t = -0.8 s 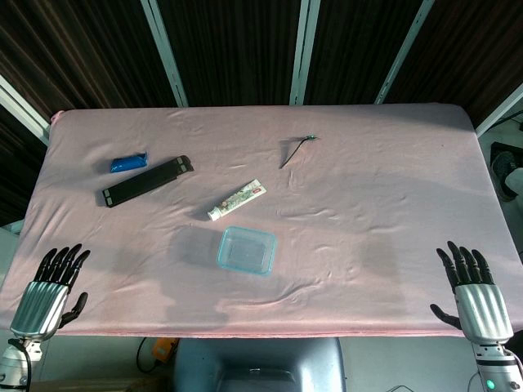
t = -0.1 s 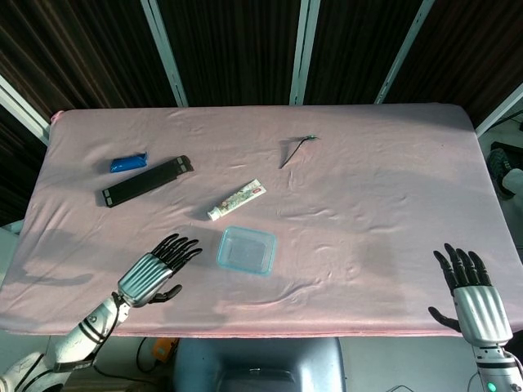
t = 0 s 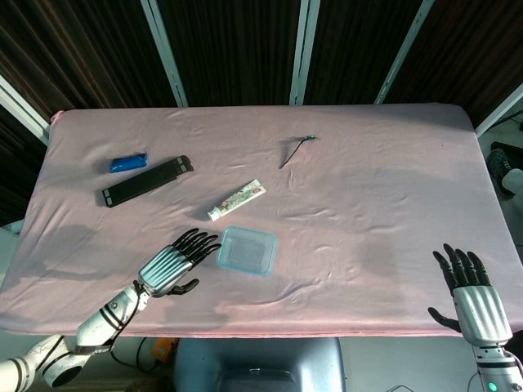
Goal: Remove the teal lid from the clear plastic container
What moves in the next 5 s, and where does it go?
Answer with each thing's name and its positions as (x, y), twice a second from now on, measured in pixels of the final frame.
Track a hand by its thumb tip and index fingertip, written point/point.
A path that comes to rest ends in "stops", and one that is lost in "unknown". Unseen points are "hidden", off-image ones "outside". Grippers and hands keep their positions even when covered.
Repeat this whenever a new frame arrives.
teal plastic lid: (247, 250) (247, 250) (248, 250) (250, 248) (252, 248) (254, 254) (257, 258) (263, 258) stops
clear plastic container: (247, 252) (247, 252) (248, 251) (250, 249) (252, 249) (254, 255) (257, 259) (263, 259) stops
left robot hand: (198, 280)/(221, 245) (223, 269)/(248, 236) (224, 265)/(247, 232) (228, 265)/(252, 231) (231, 263)/(255, 229) (234, 269)/(257, 234) (237, 274)/(260, 238) (244, 274)/(266, 237) stops
right robot hand: (428, 309)/(433, 252) (431, 310)/(436, 252) (429, 311)/(433, 253) (427, 313)/(431, 255) (425, 314)/(427, 256) (410, 305)/(404, 250) (385, 295)/(372, 246) (329, 288)/(313, 258) (292, 287)/(281, 269) (278, 283)/(271, 271) (276, 283)/(270, 271)

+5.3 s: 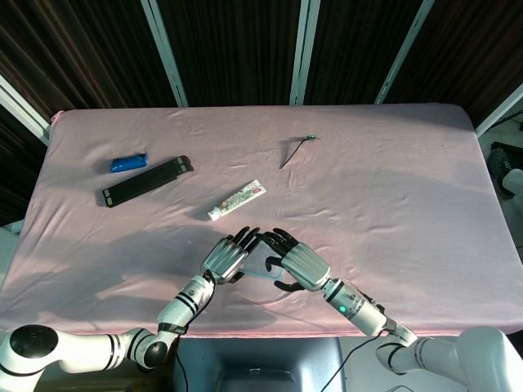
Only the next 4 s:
teal plastic lid: (261, 256) (261, 254) (263, 255) (265, 255) (269, 256) (288, 253) (318, 247) (326, 247) (327, 247)
clear plastic container: (261, 257) (261, 256) (263, 258) (264, 259) (269, 263) (273, 266) stops
left robot hand: (244, 272)/(264, 235) (243, 272)/(264, 236) (242, 274)/(265, 239) (244, 278)/(267, 242) (244, 275)/(267, 240) (230, 269)/(253, 236) (210, 265)/(231, 231) (174, 267)/(191, 231) (123, 272)/(133, 233)
right robot hand: (275, 283)/(269, 270) (274, 279)/(269, 266) (275, 269)/(270, 259) (273, 267)/(279, 265) (275, 265)/(284, 266) (294, 262)/(300, 263) (322, 257)/(326, 258) (361, 269)/(364, 250) (416, 288)/(420, 238)

